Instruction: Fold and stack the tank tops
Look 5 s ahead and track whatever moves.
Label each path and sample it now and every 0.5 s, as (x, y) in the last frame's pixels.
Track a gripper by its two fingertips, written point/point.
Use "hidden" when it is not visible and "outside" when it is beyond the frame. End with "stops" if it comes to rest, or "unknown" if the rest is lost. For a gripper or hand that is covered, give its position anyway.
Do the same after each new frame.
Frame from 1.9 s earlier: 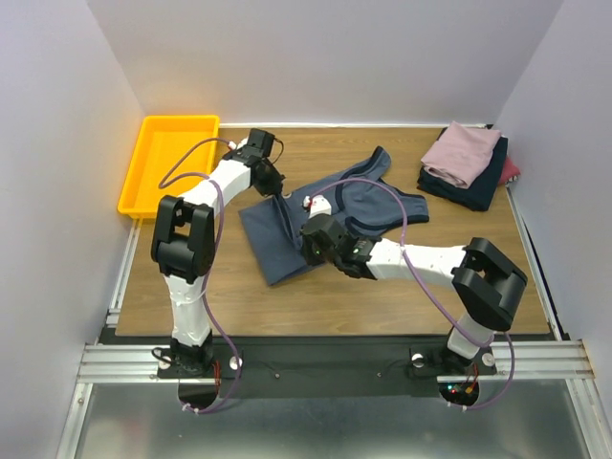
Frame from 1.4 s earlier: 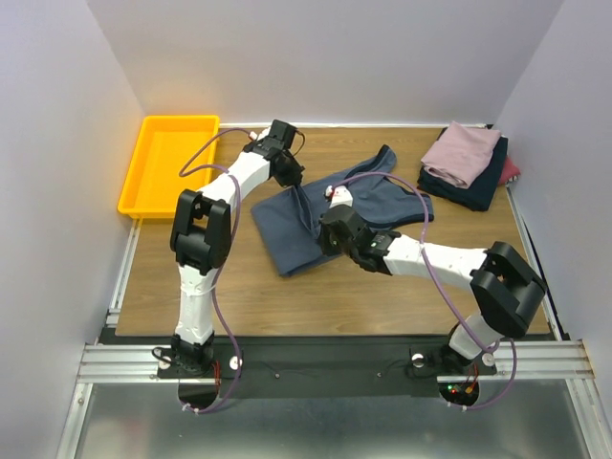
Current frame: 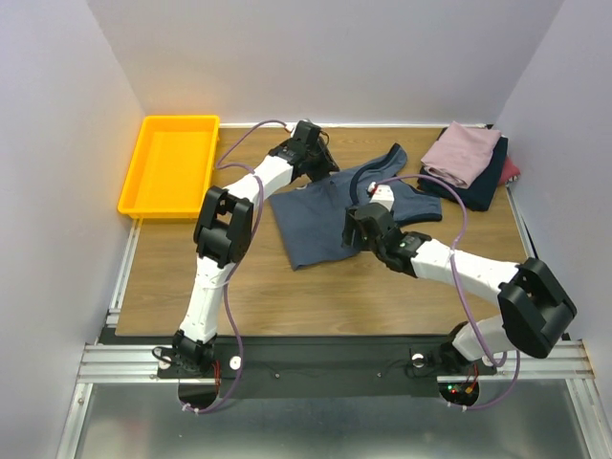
robot's left gripper: (329, 174)/(339, 168) (281, 183)/(288, 177) (273, 218)/(280, 213) (275, 224)/(281, 220) (275, 224)/(281, 219) (275, 224)/(281, 220) (270, 212)/(278, 206) (274, 206)/(281, 200) stops
robot's right gripper: (343, 233)/(367, 234) (331, 226)/(351, 225) (333, 190)/(345, 190) (326, 183)/(334, 182) (328, 180)/(329, 180) (333, 173)/(334, 172) (335, 177)/(355, 177) (281, 242)/(294, 237) (285, 257)/(298, 252) (279, 247)/(292, 241) (284, 252)/(297, 246)

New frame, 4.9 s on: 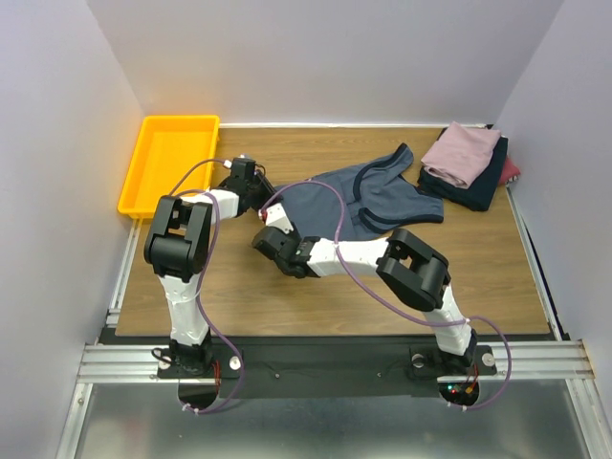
blue printed tank top: (353, 203) (351, 208) (345, 215) (330, 224) (305, 226) (301, 223) (320, 217) (344, 213) (356, 217) (344, 222) (322, 226)
robot's left gripper: (275, 203)/(282, 197) (274, 201)/(280, 195) (260, 206)/(266, 201) (248, 213)/(248, 213) (218, 208)/(218, 208) (239, 167)/(239, 167) (298, 151)/(298, 151) (354, 154)/(354, 154) (379, 175)/(387, 172) (326, 156)/(333, 152) (298, 212)/(304, 208)
robot's right gripper: (284, 252)/(297, 246) (286, 254)/(288, 253) (272, 265)/(272, 265) (258, 273)/(258, 273) (239, 275)/(239, 275) (256, 236)/(256, 236) (317, 217)/(317, 217) (362, 231)/(362, 231) (375, 242)/(386, 245) (370, 219)/(395, 225) (368, 225)/(377, 227)

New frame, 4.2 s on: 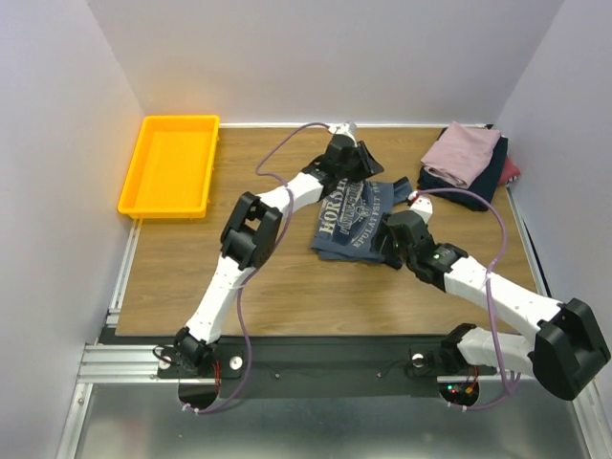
blue printed tank top: (357, 219) (335, 223) (313, 228) (304, 235) (304, 235) (306, 234) (309, 228) (317, 224) (325, 221) (331, 218) (331, 220)
robot's left gripper: (374, 170)/(382, 166) (305, 173)/(311, 168) (282, 216)/(288, 211) (263, 215)/(269, 210) (262, 222)/(269, 217) (263, 222)/(269, 217) (263, 223)/(269, 218) (264, 224)/(270, 219) (269, 221)/(274, 216) (273, 218)/(279, 214) (262, 206)/(267, 200)
robot's right gripper: (372, 239)/(395, 244) (375, 219)/(399, 225) (342, 229)/(349, 230) (320, 236)/(334, 236) (321, 230)/(336, 233) (330, 235)/(331, 235) (317, 208)/(318, 208) (322, 197)/(322, 197) (320, 185)/(321, 185) (320, 183)/(321, 183) (302, 195)/(303, 195)

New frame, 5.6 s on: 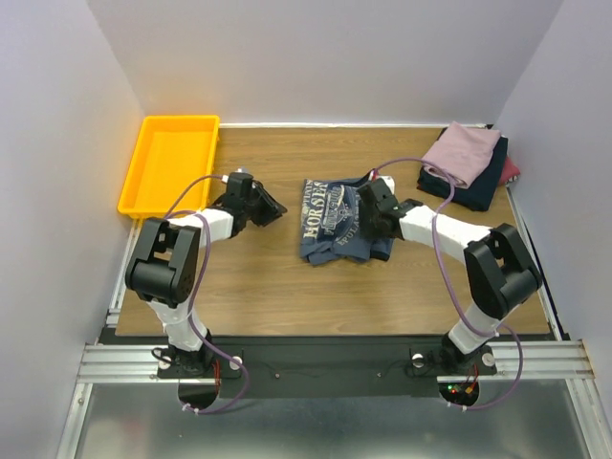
blue printed tank top: (344, 219) (344, 219) (344, 219) (345, 219) (349, 220) (360, 230) (360, 230) (360, 230) (364, 220) (366, 212) (366, 212)
robot's left gripper: (281, 214)/(286, 209) (289, 226)/(295, 221) (290, 225)/(296, 220) (290, 225)/(296, 220) (290, 224)/(296, 220) (298, 222)/(304, 218) (305, 227)/(311, 223) (305, 230)/(311, 226) (304, 231)/(310, 226) (308, 225)/(314, 220) (328, 201)/(335, 197)
robot's right gripper: (365, 233)/(383, 232) (357, 222)/(383, 226) (360, 252)/(377, 256) (362, 250)/(363, 251) (384, 249)/(384, 249) (381, 246)/(401, 250) (384, 200)/(399, 204) (379, 200)/(380, 201) (381, 176)/(381, 176) (375, 173)/(386, 176) (395, 179)/(421, 190)

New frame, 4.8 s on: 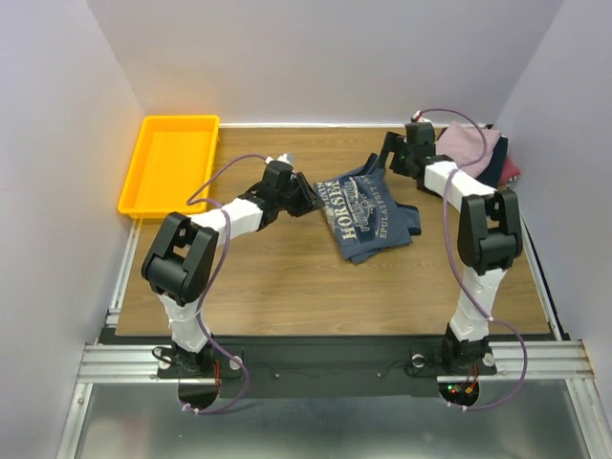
blue printed tank top: (366, 212) (366, 212) (366, 212) (365, 208) (363, 204) (360, 203) (342, 197) (342, 197) (345, 203) (347, 218) (339, 226)
robot's left gripper: (318, 207)/(324, 203) (341, 200)/(348, 197) (340, 213)/(347, 210) (341, 213)/(348, 210) (343, 211)/(349, 208) (342, 209)/(349, 206) (292, 175)/(299, 172) (288, 187)/(295, 184) (302, 208)/(303, 208) (333, 263)/(334, 262) (289, 228)/(293, 225)
robot's right gripper: (380, 162)/(406, 170) (398, 202)/(425, 213) (384, 203)/(406, 216) (371, 190)/(390, 202) (370, 196)/(378, 200) (371, 200)/(373, 201) (343, 182)/(363, 182) (377, 169)/(405, 178) (374, 220)/(392, 228) (352, 182)/(376, 187) (339, 171)/(366, 173)

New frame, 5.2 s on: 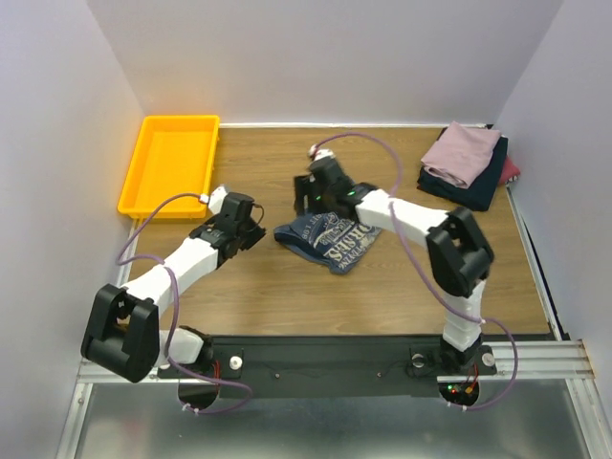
blue printed tank top: (335, 228) (336, 225) (342, 227) (341, 229) (339, 229) (336, 231) (331, 233) (325, 241) stops
robot's left gripper: (259, 235)/(263, 231) (255, 236)/(257, 233) (272, 239)/(273, 238) (288, 235)/(288, 235) (296, 225)/(297, 224) (297, 223)/(298, 222) (297, 222)/(298, 222) (297, 221)/(298, 221) (286, 211)/(288, 209) (265, 199)/(271, 194) (271, 211)/(278, 206)
robot's right gripper: (296, 206)/(319, 203) (297, 220)/(309, 219) (313, 220)/(313, 220) (327, 209)/(327, 209) (337, 211)/(338, 211) (338, 213)/(338, 213) (324, 202)/(324, 202) (305, 231)/(306, 231) (298, 226)/(298, 226) (274, 240)/(294, 235) (307, 182)/(332, 180)

